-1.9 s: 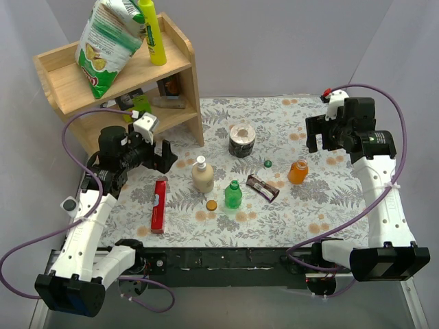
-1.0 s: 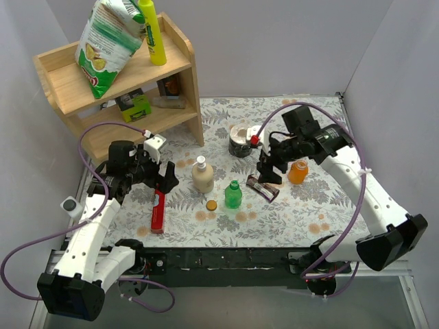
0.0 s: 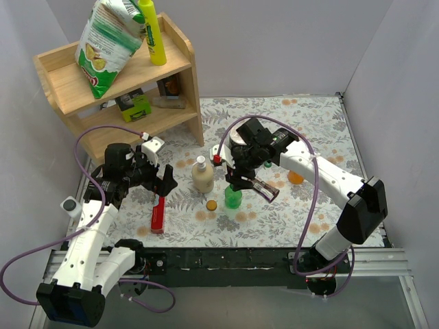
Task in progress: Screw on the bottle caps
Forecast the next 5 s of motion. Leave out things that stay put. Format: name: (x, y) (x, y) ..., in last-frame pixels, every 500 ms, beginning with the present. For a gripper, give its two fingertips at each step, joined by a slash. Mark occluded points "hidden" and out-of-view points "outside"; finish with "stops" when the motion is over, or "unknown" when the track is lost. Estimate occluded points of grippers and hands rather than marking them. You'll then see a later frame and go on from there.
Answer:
green plastic bottle: (233, 195) (232, 193) (224, 152) (220, 135) (218, 128) (216, 128) (217, 128) (208, 131) (199, 131) stops
robot's left gripper: (158, 170)/(177, 183) (159, 168)/(178, 181) (173, 131)/(187, 151) (191, 127)/(199, 148) (208, 126)/(215, 148) (216, 128)/(221, 147) (216, 134)/(221, 147) (206, 140)/(213, 153) (193, 141)/(202, 153) stops
robot's right gripper: (232, 190)/(230, 175) (231, 188)/(230, 182) (229, 147)/(229, 140) (230, 127)/(232, 121) (226, 118)/(227, 111) (224, 118)/(226, 112) (231, 125)/(236, 110) (268, 146)/(275, 131) (271, 162)/(273, 150) (268, 164)/(269, 152) (267, 166)/(267, 154)

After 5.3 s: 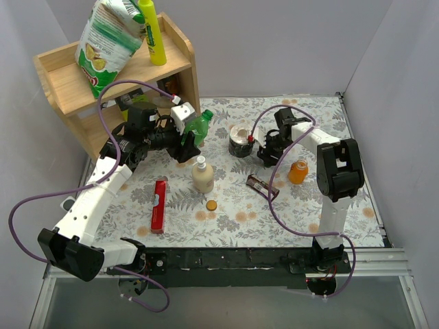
green plastic bottle: (198, 129) (198, 131) (199, 136) (205, 154) (214, 173) (214, 176) (213, 176) (212, 176) (212, 174) (210, 169) (206, 161)
green bottle cap: hidden hidden hidden hidden (244, 160) (231, 170) (230, 170) (227, 170) (226, 167) (222, 160) (214, 148)
robot's left gripper: (191, 139)/(200, 151) (191, 141)/(200, 152) (193, 144)/(201, 156) (199, 159)/(204, 172) (213, 171)/(215, 187) (216, 171)/(218, 188) (216, 171)/(218, 188) (216, 168)/(219, 185) (215, 167)/(219, 183) (209, 161)/(216, 176) (202, 154)/(211, 167)
robot's right gripper: (265, 165)/(266, 155) (265, 168)/(266, 158) (266, 166)/(267, 160) (267, 151)/(268, 144) (240, 168)/(237, 159) (233, 172)/(231, 163) (232, 174)/(229, 165) (229, 174)/(226, 165) (228, 173)/(225, 165) (219, 161)/(218, 153) (211, 148)/(213, 143)

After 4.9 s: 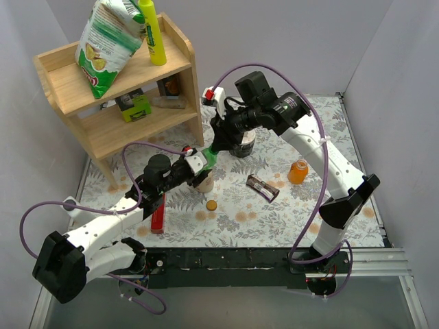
green plastic bottle: (206, 161) (206, 159) (207, 158) (209, 161) (210, 161) (210, 159) (209, 155) (209, 148) (210, 139) (205, 123) (204, 125)
green bottle cap: (214, 149) (212, 147) (213, 145) (215, 147) (215, 147) (214, 144) (213, 140) (213, 134) hidden hidden hidden
robot's left gripper: (203, 155)/(212, 168) (203, 155)/(212, 167) (208, 157)/(216, 169) (211, 164)/(219, 175) (211, 165)/(220, 176) (212, 162)/(220, 172) (213, 158)/(222, 169) (212, 146)/(222, 157) (212, 140)/(222, 152) (206, 126)/(217, 138) (203, 128)/(215, 140)
robot's right gripper: (211, 150)/(213, 144) (209, 145)/(212, 140) (210, 143)/(213, 138) (211, 146)/(214, 140) (211, 145)/(214, 139) (209, 143)/(212, 137) (209, 139)/(211, 133) (213, 122)/(215, 116) (225, 124)/(228, 118) (250, 196)/(251, 189) (251, 209)/(251, 203)

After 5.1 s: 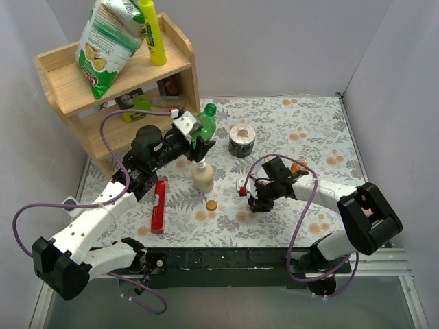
green plastic bottle: (204, 125) (205, 127) (206, 130) (206, 131) (207, 143) (207, 163) (207, 178) stops
green bottle cap: hidden hidden hidden hidden hidden hidden (234, 161) (227, 168) (225, 168) stops
robot's left gripper: (203, 128)/(215, 140) (204, 131)/(215, 143) (204, 134)/(215, 145) (205, 135)/(216, 147) (207, 138)/(217, 150) (208, 168)/(213, 183) (211, 174)/(214, 190) stops
robot's right gripper: (252, 210)/(251, 204) (255, 212)/(254, 205) (258, 212)/(257, 203) (258, 214)/(256, 205) (258, 211)/(257, 205) (245, 156)/(245, 147) (232, 168)/(230, 159) (226, 173)/(224, 164) stops

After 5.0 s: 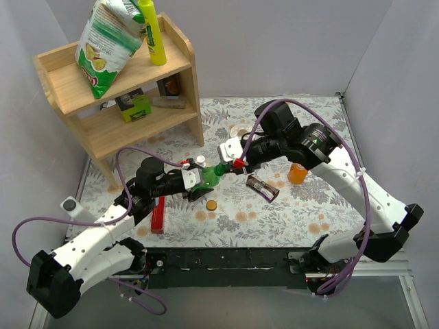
green plastic bottle: (207, 178) (206, 175) (206, 176) (207, 177) (207, 174) (205, 169) (204, 164) (204, 163) (203, 159) (209, 167) (213, 173)
green bottle cap: (224, 167) (224, 170) (225, 168) (223, 169) (220, 165) (216, 158) (213, 152) (213, 151) (212, 145) (222, 155) (226, 164)
robot's left gripper: (210, 172)/(214, 188) (209, 168)/(214, 184) (210, 169)/(215, 185) (211, 170)/(215, 186) (208, 167)/(214, 182) (200, 159)/(209, 172) (200, 160)/(208, 173) (200, 161)/(209, 174) (201, 156)/(210, 169) (210, 163)/(216, 179) (213, 169)/(215, 185)
robot's right gripper: (224, 172)/(221, 163) (226, 176)/(223, 167) (224, 171)/(221, 163) (223, 173)/(220, 165) (223, 170)/(220, 162) (211, 155)/(212, 148) (212, 154)/(215, 149) (213, 154)/(215, 148) (220, 173)/(223, 152) (239, 163)/(238, 137) (239, 171)/(230, 149)

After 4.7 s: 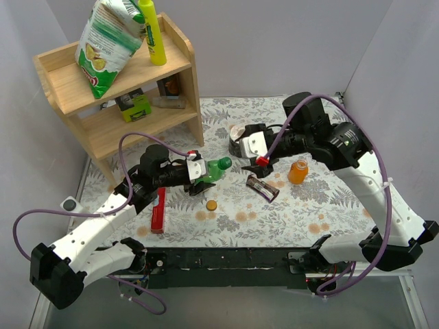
green plastic bottle: (213, 172) (213, 173) (212, 173) (210, 167) (206, 161) (206, 158) (210, 167) (213, 173) (213, 173) (212, 171) (208, 156)
green bottle cap: (226, 162) (226, 165) (226, 165) (222, 158) (216, 150) (215, 147) (223, 158) (228, 165) (227, 167) (225, 164) (218, 146)
robot's left gripper: (212, 167)/(216, 183) (213, 169)/(215, 185) (213, 170)/(216, 186) (213, 169)/(215, 185) (203, 158)/(209, 172) (201, 154)/(208, 168) (210, 166)/(212, 182) (212, 172)/(212, 188) (213, 171)/(213, 187) (212, 171)/(213, 187) (200, 154)/(207, 168)
robot's right gripper: (241, 167)/(235, 142) (236, 176)/(226, 158) (233, 177)/(224, 163) (229, 170)/(224, 162) (213, 152)/(213, 145) (210, 152)/(215, 138) (245, 168)/(242, 141) (236, 173)/(227, 154) (233, 176)/(225, 161) (228, 168)/(225, 161) (216, 147)/(218, 141)

